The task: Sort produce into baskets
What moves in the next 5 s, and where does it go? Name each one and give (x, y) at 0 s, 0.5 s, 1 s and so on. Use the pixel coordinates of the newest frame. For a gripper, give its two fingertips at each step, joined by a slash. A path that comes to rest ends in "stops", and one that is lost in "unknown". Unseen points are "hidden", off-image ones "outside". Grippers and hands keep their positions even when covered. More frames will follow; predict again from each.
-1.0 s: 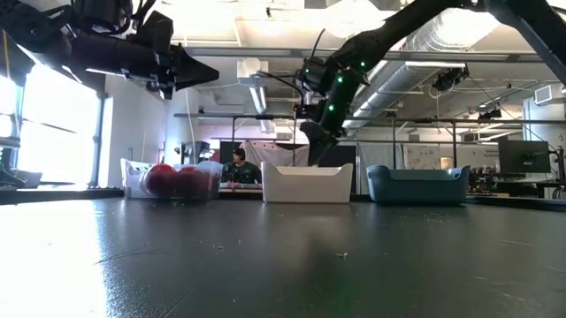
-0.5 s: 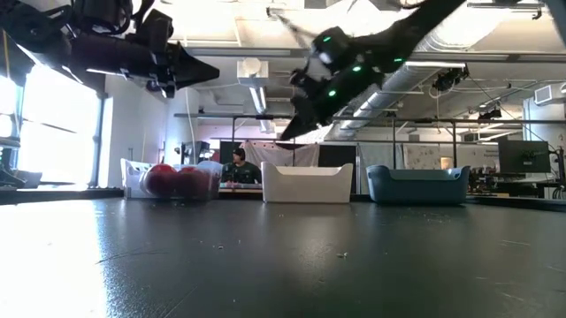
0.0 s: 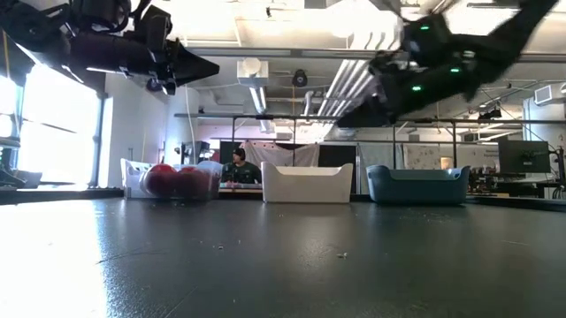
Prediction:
left gripper: (219, 71)/(219, 67) (208, 73)/(208, 70) (184, 71)/(184, 67) (168, 83)/(168, 78) (158, 87)/(158, 84) (155, 92)/(155, 88) stops
right gripper: (335, 123)/(338, 125) (385, 103)/(386, 107) (404, 102)/(405, 106) (414, 95)/(415, 99) (425, 95)/(425, 99) (428, 100)/(428, 103) stops

